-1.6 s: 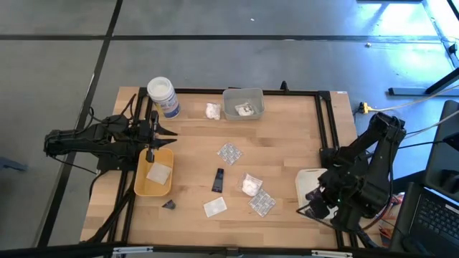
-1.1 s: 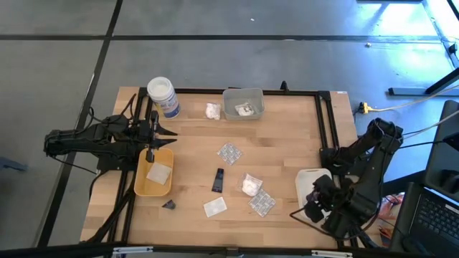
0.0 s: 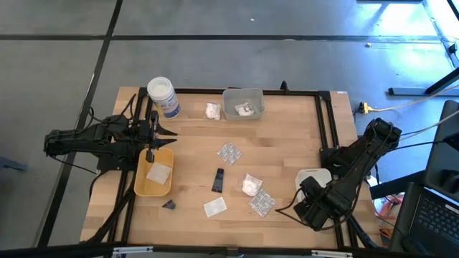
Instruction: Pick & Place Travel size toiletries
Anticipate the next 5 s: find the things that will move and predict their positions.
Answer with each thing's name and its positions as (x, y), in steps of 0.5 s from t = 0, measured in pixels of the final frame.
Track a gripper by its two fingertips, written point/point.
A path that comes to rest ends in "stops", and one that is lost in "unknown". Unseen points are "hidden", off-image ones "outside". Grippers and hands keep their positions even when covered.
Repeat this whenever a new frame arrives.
robot's right gripper: (313, 201)/(313, 201) (312, 202)/(313, 202) (312, 202)/(317, 199) (303, 187)/(305, 184) (290, 159)/(291, 159) (284, 147)/(284, 147) (266, 158)/(266, 158) (256, 170)/(256, 168) (250, 176)/(250, 170) (245, 180)/(246, 172) (245, 180)/(246, 171)

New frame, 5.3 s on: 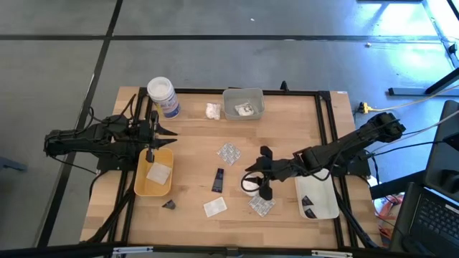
clear bag of white cotton: (251, 185) (251, 185) (251, 185) (251, 185) (251, 185) (252, 185) (253, 185) (254, 168) (253, 148) (250, 124) (251, 111)
robot's right gripper: (245, 179)/(246, 171) (243, 183)/(243, 172) (244, 192)/(244, 180) (238, 198)/(238, 186) (237, 194)/(236, 184) (238, 190)/(238, 184) (241, 189)/(241, 189) (242, 174)/(242, 174) (241, 144)/(241, 144) (238, 115)/(238, 115) (240, 96)/(240, 96)

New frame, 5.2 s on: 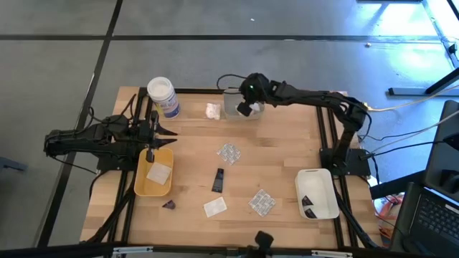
robot's left gripper: (178, 135)/(177, 140) (178, 136)/(177, 140) (178, 136)/(177, 140) (178, 135)/(177, 140) (178, 135)/(177, 140) (178, 135)/(177, 140) (178, 135)/(177, 140) (179, 144)/(178, 148) (183, 154)/(182, 157) (184, 152)/(183, 155) (185, 148)/(184, 150)
robot's right gripper: (243, 94)/(243, 94) (247, 93)/(247, 93) (247, 94)/(248, 93) (243, 93)/(248, 86) (243, 102)/(246, 95) (247, 139)/(248, 137) (252, 172)/(252, 170) (257, 175)/(257, 175) (257, 181)/(257, 181) (270, 205)/(270, 204) (267, 207)/(267, 207)

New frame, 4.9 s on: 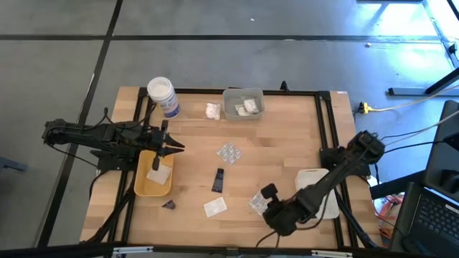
silver blister pack: (262, 203) (262, 203) (262, 203) (261, 203) (260, 201) (258, 199) (256, 197) (255, 198) (255, 198) (252, 199) (247, 191)
robot's left gripper: (185, 148)/(184, 150) (185, 148)/(184, 150) (185, 148)/(184, 150) (185, 148)/(184, 151) (185, 148)/(184, 151) (185, 148)/(184, 151) (185, 148)/(184, 151) (185, 148)/(184, 151) (189, 154)/(188, 157) (206, 166)/(205, 169) (219, 171)/(217, 180)
robot's right gripper: (266, 209)/(266, 209) (272, 217)/(271, 215) (271, 216)/(267, 207) (269, 210)/(266, 203) (264, 205)/(262, 200) (260, 202)/(260, 202) (259, 203)/(259, 203) (258, 206)/(258, 206) (258, 206)/(258, 206) (255, 206)/(255, 206) (250, 197)/(250, 197)

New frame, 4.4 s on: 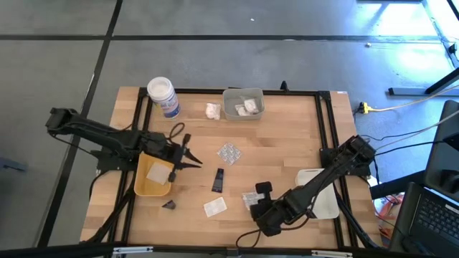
silver blister pack: (253, 201) (248, 193) (243, 184) (237, 176) (233, 176) (234, 176) (216, 177) (197, 177) (179, 178) (162, 175) (154, 177)
robot's left gripper: (203, 164)/(202, 167) (216, 171)/(214, 178) (228, 176)/(226, 184) (231, 176)/(229, 183) (231, 175)/(230, 179) (230, 174)/(230, 174) (216, 169)/(216, 169) (189, 174)/(189, 174) (172, 175)/(172, 175) (161, 164)/(161, 164) (149, 167)/(149, 167)
robot's right gripper: (256, 207)/(256, 207) (251, 199)/(251, 199) (246, 189)/(246, 189) (239, 183)/(239, 183) (236, 181)/(236, 181) (237, 184)/(237, 182) (252, 173)/(252, 167) (254, 164)/(254, 161) (254, 156)/(254, 156) stops

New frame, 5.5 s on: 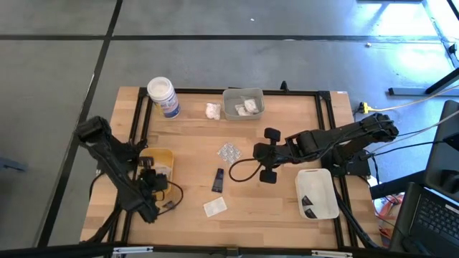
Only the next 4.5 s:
robot's left gripper: (154, 171)/(154, 171) (155, 170)/(155, 173) (151, 178)/(151, 184) (173, 178)/(174, 183) (198, 179)/(198, 183) (188, 194)/(188, 198) (168, 198)/(169, 204) (162, 206)/(164, 213) (163, 204)/(166, 211) (165, 205)/(167, 209)
robot's right gripper: (256, 157)/(256, 156) (256, 157)/(256, 157) (256, 157)/(256, 157) (258, 167)/(258, 166) (261, 178)/(261, 178) stops

